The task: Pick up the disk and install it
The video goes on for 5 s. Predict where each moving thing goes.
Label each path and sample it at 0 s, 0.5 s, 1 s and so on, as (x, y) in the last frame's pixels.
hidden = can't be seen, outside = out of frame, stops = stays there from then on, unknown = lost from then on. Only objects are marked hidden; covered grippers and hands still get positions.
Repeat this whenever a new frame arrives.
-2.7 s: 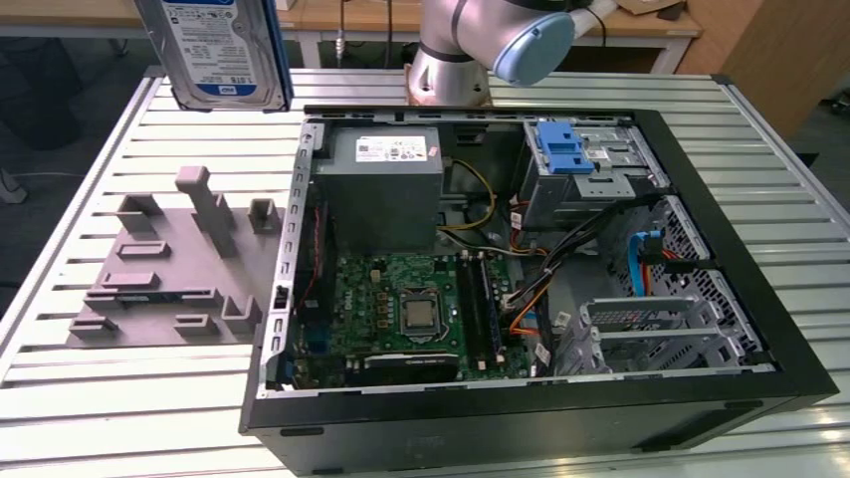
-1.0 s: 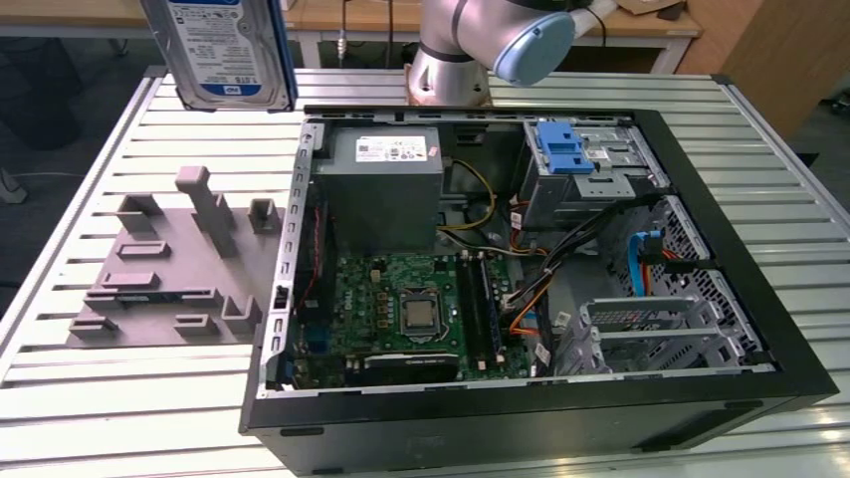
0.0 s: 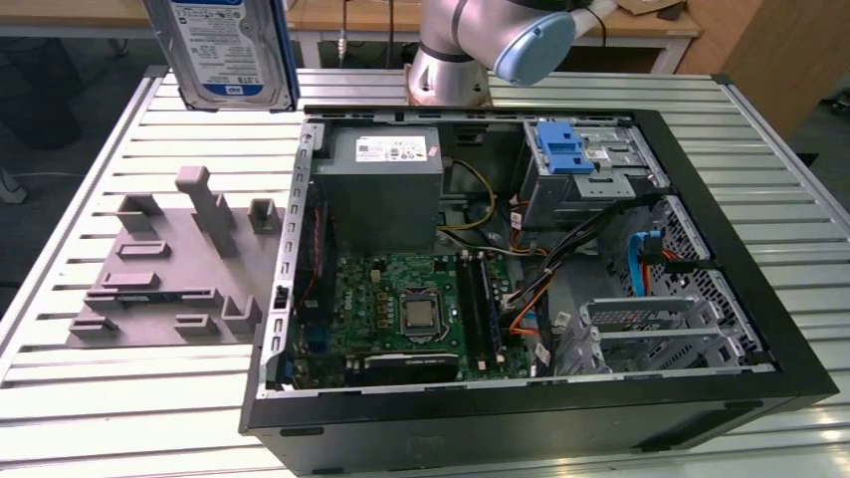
hard disk in blue caddy: (226, 45) (227, 45) (228, 45) (230, 45) (231, 45) (234, 45) (235, 45) (237, 45) (239, 45) stops

